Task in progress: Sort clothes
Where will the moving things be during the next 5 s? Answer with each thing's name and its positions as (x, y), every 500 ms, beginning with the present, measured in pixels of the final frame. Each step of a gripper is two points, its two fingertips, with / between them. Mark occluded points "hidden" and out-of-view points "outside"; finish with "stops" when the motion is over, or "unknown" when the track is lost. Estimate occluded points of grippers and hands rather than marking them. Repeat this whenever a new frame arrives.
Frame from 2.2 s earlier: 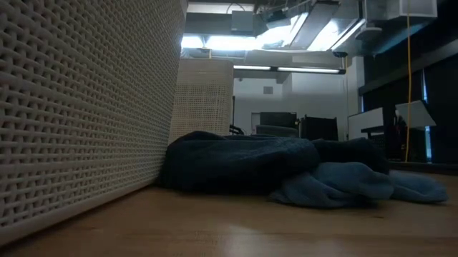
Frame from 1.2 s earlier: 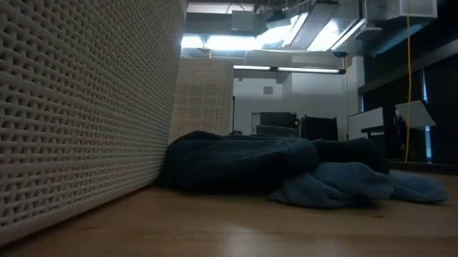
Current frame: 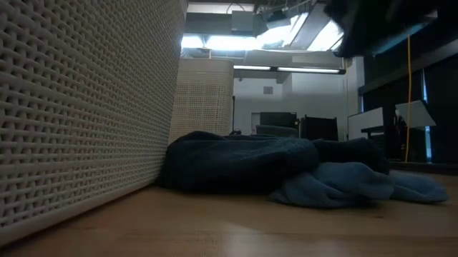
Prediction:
dark navy garment: (265, 163) (262, 163) (253, 162) (250, 161) (266, 132) (300, 108) (354, 115) (377, 132) (391, 149) (397, 158) (397, 161)
light blue cloth: (356, 186) (355, 187) (331, 181) (326, 176) (331, 135) (297, 99) (338, 104) (343, 122) (333, 141) (323, 155) (314, 165)
black robot gripper: (336, 55)/(372, 50) (342, 159)/(391, 174) (319, 175)/(352, 197) (320, 181)/(330, 190) (309, 59)/(315, 64) outside (356, 34)/(361, 37) (349, 64)/(355, 67) (340, 101)/(347, 104) (328, 131)/(339, 134) (313, 155)/(330, 161)

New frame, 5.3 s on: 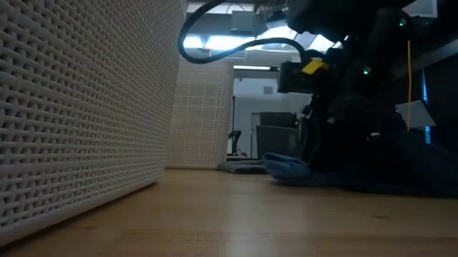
light blue cloth: (308, 171) (307, 170) (292, 136) (252, 56) hidden hidden hidden hidden hidden hidden hidden
black robot gripper: (304, 170)/(326, 176) (308, 170)/(317, 173) (283, 113)/(289, 116) outside outside outside outside outside (298, 36)/(303, 39) (274, 117)/(279, 119) (257, 154)/(267, 159)

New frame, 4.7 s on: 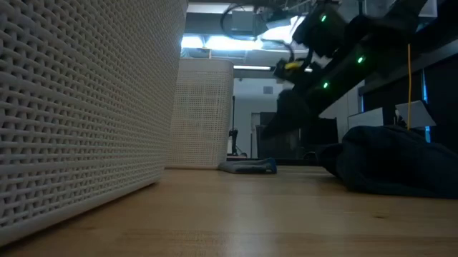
gray sock with blue trim: (248, 166) (247, 167) (248, 166) (251, 141) hidden hidden hidden hidden hidden hidden hidden
black robot gripper: (259, 136)/(265, 138) (256, 167)/(269, 172) (258, 168)/(263, 170) (262, 139)/(267, 142) outside outside outside outside outside outside (401, 144)/(435, 147)

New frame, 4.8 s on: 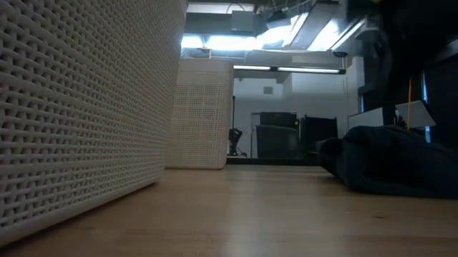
dark navy garment: (394, 162) (394, 164) (394, 167) (389, 168) (338, 118) (258, 34) hidden hidden hidden hidden hidden
black robot gripper: (376, 107)/(401, 100) (399, 153)/(431, 157) (396, 169)/(425, 173) (395, 174)/(412, 178) outside outside outside outside outside outside outside

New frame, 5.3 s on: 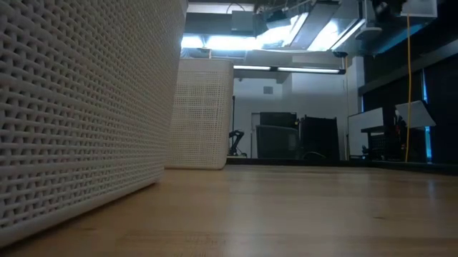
black robot gripper: outside (365, 18)/(370, 21) (362, 51)/(367, 55) (370, 64)/(374, 68) stops

